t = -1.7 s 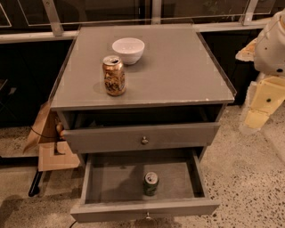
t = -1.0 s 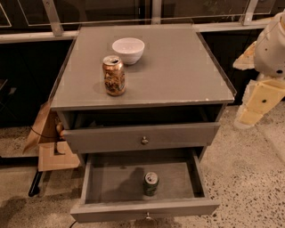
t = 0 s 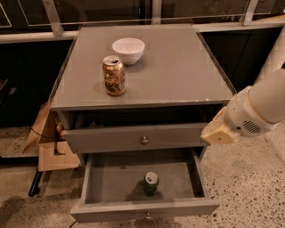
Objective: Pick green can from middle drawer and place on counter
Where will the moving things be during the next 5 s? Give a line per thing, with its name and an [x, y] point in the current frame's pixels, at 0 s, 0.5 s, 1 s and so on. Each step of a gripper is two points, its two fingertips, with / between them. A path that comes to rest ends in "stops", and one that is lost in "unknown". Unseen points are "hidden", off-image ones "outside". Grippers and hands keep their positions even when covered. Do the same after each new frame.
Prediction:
robot gripper with yellow fingers: [203, 131]/[201, 137] [195, 142]/[194, 147] [188, 152]/[187, 158] [182, 162]/[181, 167] [179, 169]/[178, 175] [176, 177]/[175, 182] [170, 180]/[169, 186] [165, 182]/[164, 187] [163, 179]/[160, 190] [162, 174]/[157, 194] [161, 169]/[154, 198]

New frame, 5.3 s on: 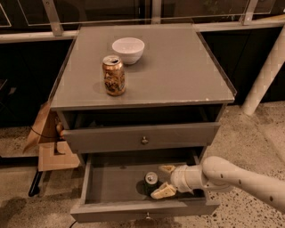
green can: [151, 184] [151, 184] [151, 184] [151, 184] [151, 184] [152, 182] [154, 175] [156, 163] [157, 159] [166, 140] [179, 102]
robot gripper with yellow fingers: [159, 167]/[151, 196] [156, 166]/[147, 195] [152, 167]/[143, 196] [151, 170]/[144, 191] [150, 171]/[144, 188] [151, 169]/[145, 187] [152, 162]/[146, 179] [154, 150]/[147, 168] [155, 145]/[148, 163] [164, 124]/[155, 143] [180, 83]/[166, 104]

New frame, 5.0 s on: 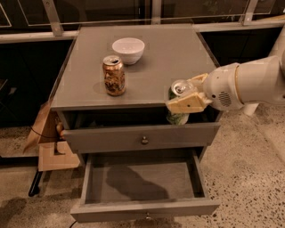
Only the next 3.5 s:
green can: [179, 102] [176, 90] [173, 78] [170, 71] [169, 72] [167, 73] [167, 76] [166, 77]
robot gripper with yellow fingers: [180, 83]/[166, 104] [177, 72]/[163, 90] [174, 62]/[160, 77] [171, 55]/[157, 68] [169, 56]/[156, 68] [167, 57]/[155, 68] [167, 59]/[155, 70] [166, 62]/[155, 72]

